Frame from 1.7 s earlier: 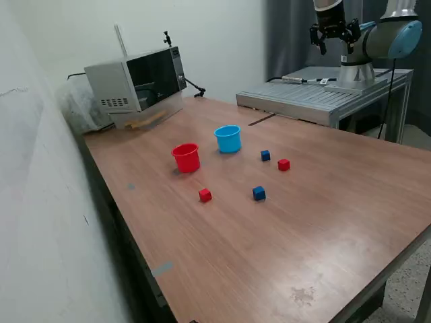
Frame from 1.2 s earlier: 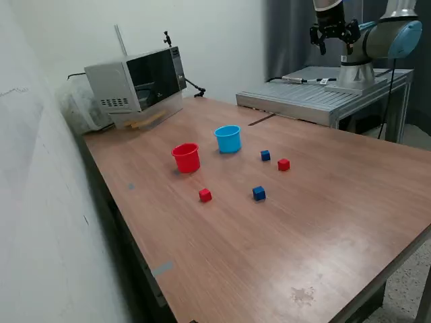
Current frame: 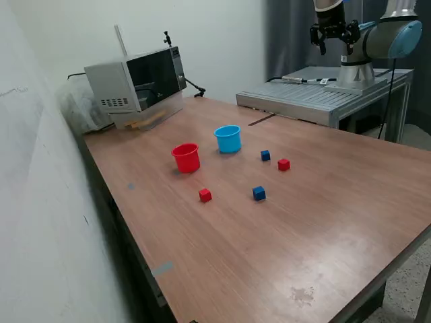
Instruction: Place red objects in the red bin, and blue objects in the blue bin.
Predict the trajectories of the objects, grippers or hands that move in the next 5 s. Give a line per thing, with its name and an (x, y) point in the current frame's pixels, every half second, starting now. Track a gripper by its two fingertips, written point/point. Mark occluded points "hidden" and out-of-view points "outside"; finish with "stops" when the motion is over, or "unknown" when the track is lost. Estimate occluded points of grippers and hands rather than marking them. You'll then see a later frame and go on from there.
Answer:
gripper: (325, 54)/(350, 54) (325, 54)/(350, 54) (325, 54)/(350, 54) (325, 54)/(350, 54) (325, 54)/(350, 54) (325, 54)/(349, 54) (325, 53)/(349, 53) (316, 42)/(340, 41) (301, 22)/(325, 20) (291, 17)/(316, 15) (283, 35)/(304, 36)

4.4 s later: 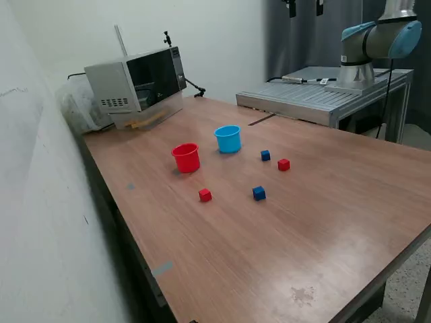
gripper: (293, 17)/(318, 15) (285, 29)/(306, 28) (276, 64)/(293, 68) (273, 93)/(285, 100) (278, 99)/(287, 105) (283, 113)/(291, 118) (281, 122)/(291, 128) (272, 129)/(281, 138) (263, 134)/(269, 144) (257, 134)/(261, 145) (260, 135)/(265, 146)

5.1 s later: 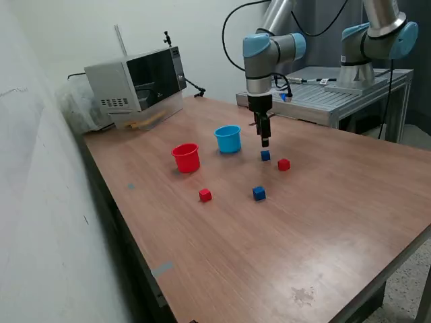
gripper: (261, 135)/(266, 146) (266, 136)/(272, 147) (272, 138)/(281, 149) (274, 141)/(282, 152) (272, 143)/(281, 155) (270, 145)/(278, 158) (268, 146)/(275, 158) (268, 147)/(275, 159) (263, 147)/(270, 159) (262, 147)/(268, 159) (261, 146)/(266, 159)

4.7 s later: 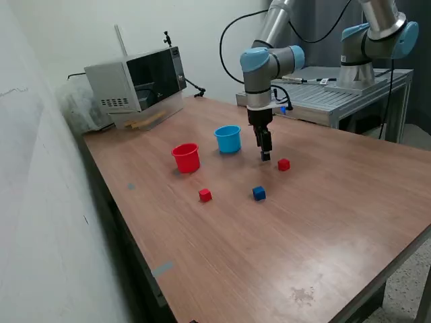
blue cube: (265, 155) (265, 155) (265, 155) (265, 155) (265, 155) (265, 155) (265, 155) (264, 152) (256, 142) (244, 131) (234, 124)
gripper: (262, 147)/(268, 159) (261, 146)/(266, 158) (261, 146)/(266, 158) (262, 144)/(268, 157) (265, 144)/(271, 156) (265, 144)/(272, 156) (269, 154)/(269, 154) (269, 154)/(269, 154) (262, 135)/(262, 135) (252, 125)/(252, 125) (237, 123)/(237, 123)

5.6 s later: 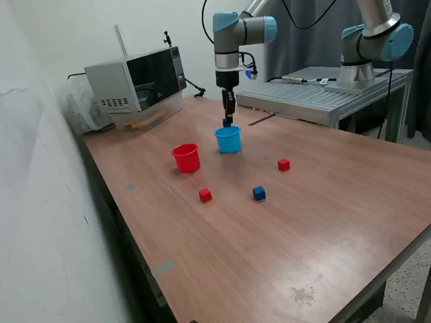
gripper: (230, 122)/(230, 122) (227, 120)/(227, 120) (226, 114)/(228, 119) (238, 69)/(242, 74) (269, 28)/(281, 36) outside (334, 35)/(369, 34) (320, 126)/(353, 137) (287, 158)/(309, 175) (263, 160)/(275, 178) (265, 171)/(278, 189)

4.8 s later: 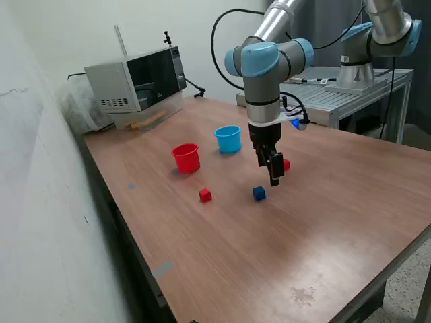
blue cube: (259, 193) (259, 193) (259, 193) (259, 193) (259, 193) (259, 193) (259, 193) (259, 193) (258, 192) (257, 190) (258, 177)
gripper: (265, 166)/(277, 185) (263, 175)/(276, 194) (256, 177)/(267, 196) (249, 176)/(258, 195) (249, 177)/(258, 195) (250, 177)/(259, 196) (251, 178)/(261, 196) (253, 178)/(262, 197) (253, 178)/(263, 197) (258, 191)/(258, 191) (258, 176)/(258, 176)

